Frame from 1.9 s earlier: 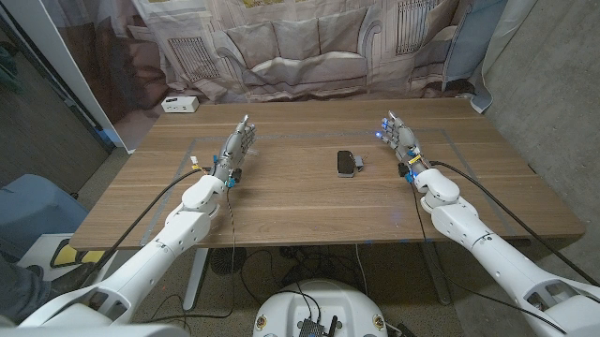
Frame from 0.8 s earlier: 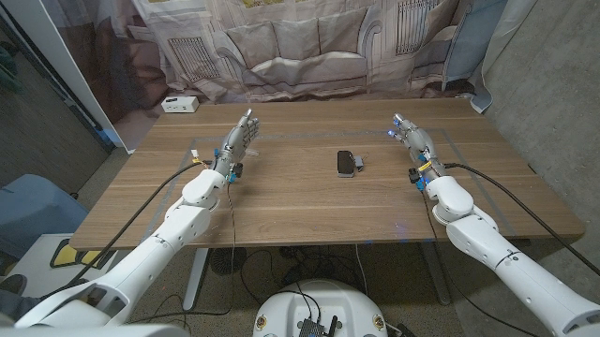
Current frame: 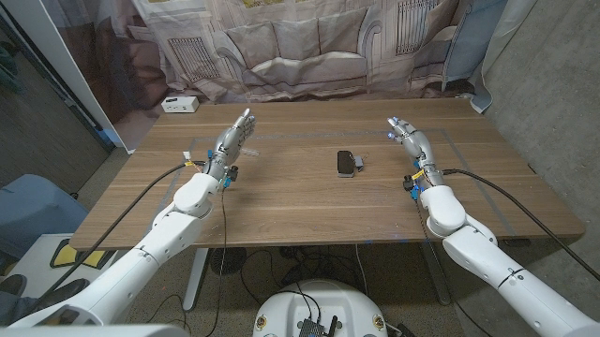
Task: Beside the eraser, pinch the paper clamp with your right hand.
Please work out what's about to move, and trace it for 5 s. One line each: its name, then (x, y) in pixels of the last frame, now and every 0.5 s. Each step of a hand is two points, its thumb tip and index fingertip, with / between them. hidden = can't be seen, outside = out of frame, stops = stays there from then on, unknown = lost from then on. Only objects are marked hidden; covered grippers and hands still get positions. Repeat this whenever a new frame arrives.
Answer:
left robot hand: (248, 109)/(253, 117) (247, 110)/(252, 117) (246, 111)/(252, 117) (246, 112)/(253, 118) (246, 113)/(253, 119) (246, 114)/(253, 120) (246, 115)/(253, 120) (245, 116)/(253, 120) stops
right robot hand: (388, 119)/(393, 119) (381, 123)/(393, 120) (374, 128)/(392, 122) (366, 131)/(391, 123) (363, 131)/(389, 123) (359, 132)/(384, 124) (354, 133)/(380, 125) (348, 133)/(374, 127) (345, 136)/(370, 128) stops

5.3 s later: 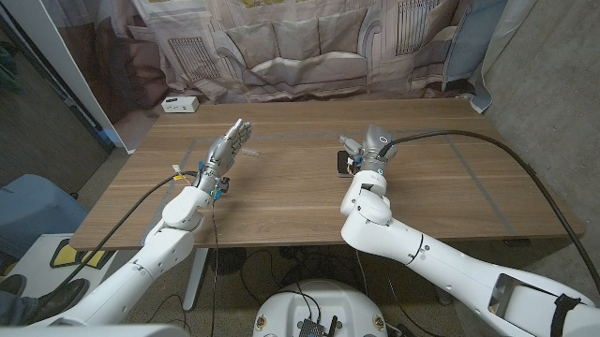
right robot hand: (339, 137)/(367, 132) (338, 137)/(366, 133) (337, 137)/(365, 134) (337, 139)/(364, 136) (337, 143)/(362, 140) (337, 145)/(362, 143) (337, 147)/(361, 145) (337, 149)/(361, 148) (338, 150)/(361, 151) (341, 153)/(361, 154) (344, 156)/(361, 155)

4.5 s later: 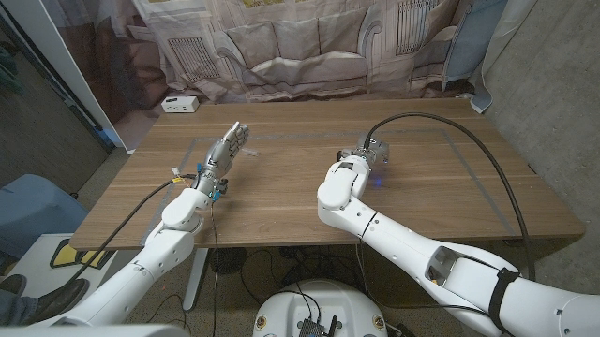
right robot hand: (341, 153)/(361, 154) (344, 156)/(361, 155) (348, 159)/(362, 156) (350, 161)/(362, 157) (352, 163)/(362, 158) (354, 164)/(362, 158) (354, 164)/(362, 158) (354, 163)/(362, 157) (354, 160)/(362, 155) (353, 157)/(361, 153) (352, 154)/(361, 150)

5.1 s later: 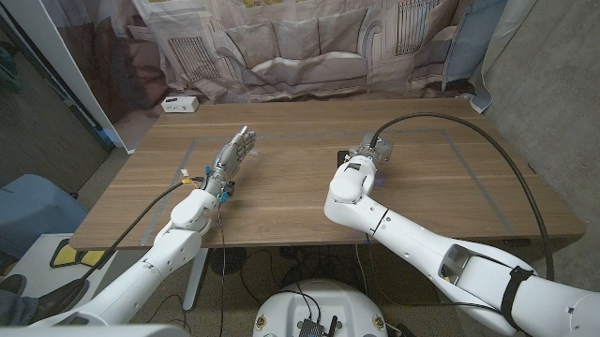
right robot hand: (352, 154)/(361, 150) (352, 148)/(361, 144) (352, 143)/(362, 139) (353, 140)/(362, 136) (354, 138)/(363, 135) (354, 138)/(362, 134) (353, 137)/(359, 134) (351, 137)/(355, 133) (347, 136)/(350, 133) stops

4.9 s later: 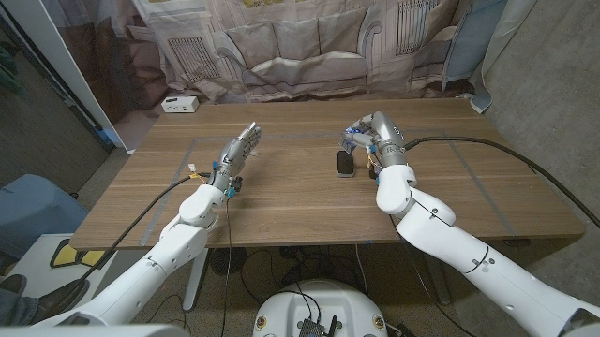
right robot hand: (345, 136)/(347, 131) (348, 134)/(350, 130) (347, 133)/(350, 129) (346, 132)/(350, 127) (346, 131)/(351, 125) (346, 130)/(352, 124) (347, 131)/(353, 124) stops

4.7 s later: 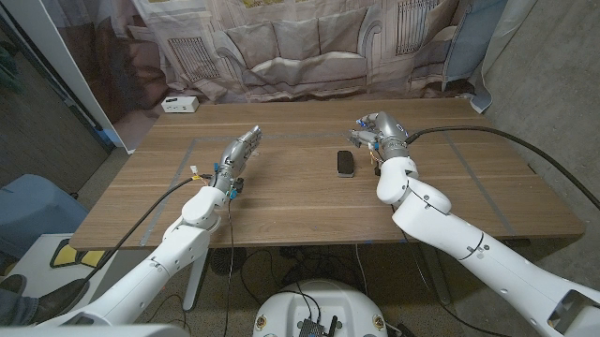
grey paper clamp: (356, 141) (358, 143) (360, 145) (361, 148) (361, 151) (360, 154) (359, 158) (359, 160) (359, 163) stops
right robot hand: (349, 132)/(356, 122) (351, 134)/(359, 124) (352, 137)/(361, 128) (353, 140)/(363, 131) (353, 143)/(364, 134) (352, 145)/(365, 138) (351, 147)/(364, 141) (351, 149)/(365, 144) (352, 151)/(366, 148) stops

